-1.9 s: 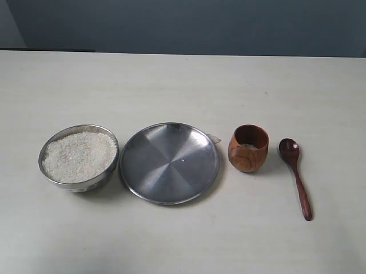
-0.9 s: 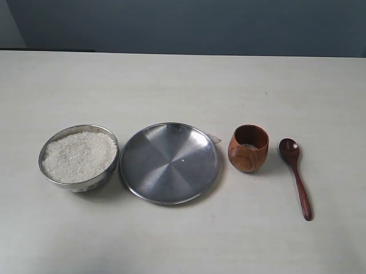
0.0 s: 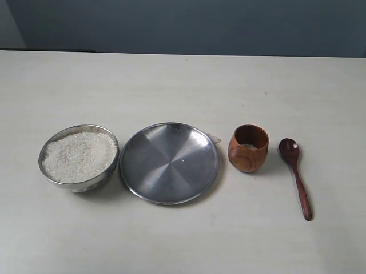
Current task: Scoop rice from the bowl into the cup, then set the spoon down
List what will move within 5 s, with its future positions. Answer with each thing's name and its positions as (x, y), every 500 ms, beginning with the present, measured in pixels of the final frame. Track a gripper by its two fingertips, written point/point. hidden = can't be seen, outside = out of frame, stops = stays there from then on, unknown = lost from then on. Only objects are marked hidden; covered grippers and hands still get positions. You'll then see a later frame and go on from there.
dark red wooden spoon: (296, 177) (296, 177) (296, 177) (296, 177) (296, 177) (296, 177) (296, 177) (296, 177) (296, 177) (305, 160) (290, 126)
robot's right gripper: outside outside outside outside outside (338, 133)/(338, 133) (303, 151)/(323, 150) (299, 195)/(319, 194) (294, 196)/(303, 197) (303, 194)/(311, 193) (308, 147)/(317, 145)

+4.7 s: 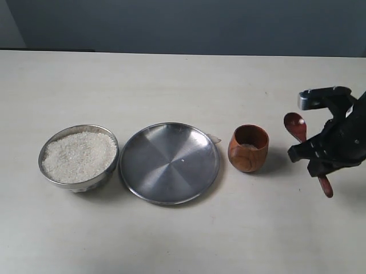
dark red wooden spoon: (308, 153) (277, 107) (208, 104) (156, 99) (117, 110) hidden hidden hidden hidden hidden (118, 156)
robot's left gripper: outside outside (2, 171)/(2, 170) (9, 173)/(9, 173) (11, 176)/(12, 176) (11, 182)/(11, 181) (7, 179)/(7, 179) (1, 171)/(1, 171) stops
robot's right gripper: (310, 172)/(318, 171) (280, 130)/(288, 127) (217, 127)/(224, 122) (168, 121)/(174, 114) (135, 127)/(139, 118) (130, 138)/(132, 130) (123, 132)/(124, 123) (144, 152)/(144, 143) (144, 153)/(143, 144) (144, 163)/(145, 154) (143, 171)/(146, 162)

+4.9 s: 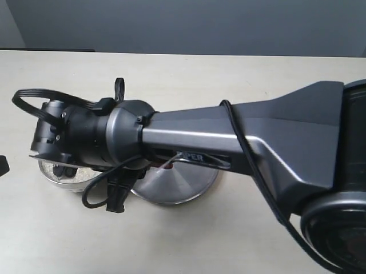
dark red wooden spoon: (120, 159) (111, 144) (113, 148) (120, 130) (148, 104) (221, 105) (285, 127) (300, 143) (296, 144) (289, 141) (293, 140)
robot's right gripper: (146, 170)/(148, 161) (130, 161)/(135, 152) (130, 171)/(135, 162) (128, 154)/(134, 147) (157, 124)/(165, 119) (226, 124)/(234, 119) (300, 157)/(308, 150) (312, 169)/(319, 162) (305, 166)/(313, 160) (301, 162)/(308, 156) (307, 160)/(314, 153)

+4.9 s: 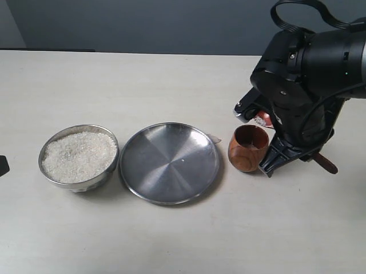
dark red wooden spoon: (294, 140) (290, 138) (287, 137) (287, 138) (291, 145) (294, 148) (283, 139) (211, 133) (171, 146) (174, 157) (176, 163)
robot's right gripper: (306, 159)/(313, 152) (307, 159)/(314, 152) (301, 151)/(307, 143) (301, 155)/(306, 146) (306, 160)/(311, 151) (312, 162)/(316, 153) (291, 159)/(300, 154) (211, 156)/(220, 155) (168, 162)/(176, 161) (174, 181)/(182, 179) (169, 180)/(193, 175)

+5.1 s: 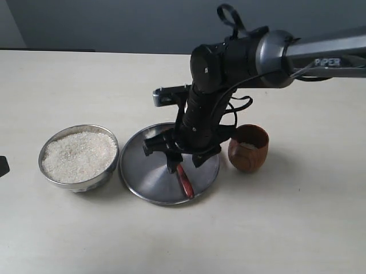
robot's left gripper: (0, 171)/(0, 171) (0, 171)/(0, 171) (0, 171)/(0, 171) (1, 172)/(1, 172) outside outside outside outside outside outside outside
robot's right gripper: (167, 170)/(192, 165) (217, 118)/(217, 118) (297, 111)/(298, 111) (346, 127)/(346, 127) outside outside outside stops

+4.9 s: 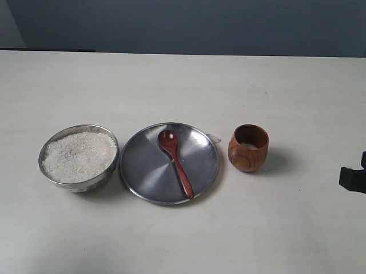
robot's right gripper: (365, 159)/outside (365, 159)/outside (365, 159)/outside (365, 159)/outside outside outside outside outside outside outside outside

